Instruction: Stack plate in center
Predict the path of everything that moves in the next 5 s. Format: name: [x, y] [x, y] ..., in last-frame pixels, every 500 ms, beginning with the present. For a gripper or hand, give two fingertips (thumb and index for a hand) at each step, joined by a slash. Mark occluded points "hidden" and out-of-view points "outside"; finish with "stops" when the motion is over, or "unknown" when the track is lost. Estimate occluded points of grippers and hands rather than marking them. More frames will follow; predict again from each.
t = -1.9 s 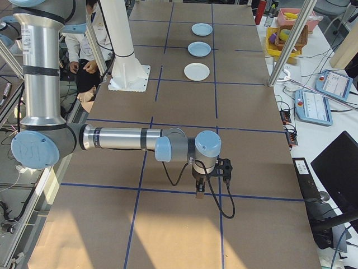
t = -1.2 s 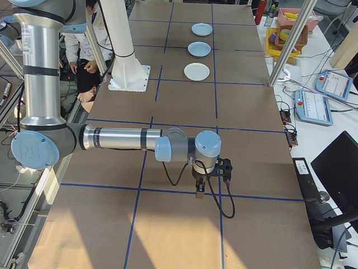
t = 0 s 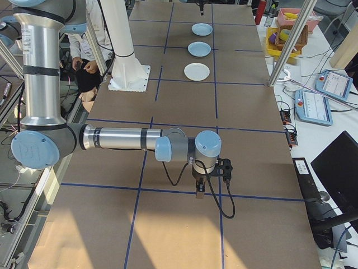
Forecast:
light blue plate: [202, 30] [202, 30] [202, 30] [201, 30] [201, 31] [204, 34] [201, 41] [199, 49] stops
right gripper: [202, 15]/[202, 13] [202, 25]/[202, 23] [202, 26]/[202, 25] [201, 26]/[201, 25] [201, 26]/[201, 25] [203, 29]/[203, 28] [202, 34]/[202, 33] [201, 39]/[201, 38] [198, 49]/[198, 47] [195, 58]/[195, 57] [194, 63]/[194, 61]
hand on the left: [82, 62]/[78, 69] [79, 67]/[77, 74] [76, 77]/[74, 82] [77, 75]/[75, 80] [77, 73]/[76, 79] [76, 80]/[77, 85] stops

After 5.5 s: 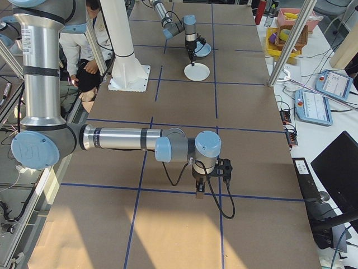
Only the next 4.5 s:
white plate: [197, 72] [198, 61] [199, 50] [200, 43] [199, 46] stops
right gripper: [193, 66]/[193, 65] [195, 55]/[195, 54] [198, 44]/[198, 43] [200, 35]/[200, 34] [201, 32]/[201, 31] [202, 30]/[202, 28] outside outside outside outside
hand on the left: [77, 80]/[76, 85] [85, 79]/[85, 84] [93, 78]/[94, 84] [99, 78]/[100, 83] [99, 80]/[100, 85] [100, 82]/[100, 86] outside outside outside outside
hand on the right: [84, 68]/[87, 72] [88, 69]/[91, 73] [92, 70]/[95, 74] [94, 71]/[98, 75] [95, 73]/[98, 77] [95, 74]/[98, 78] outside outside outside outside

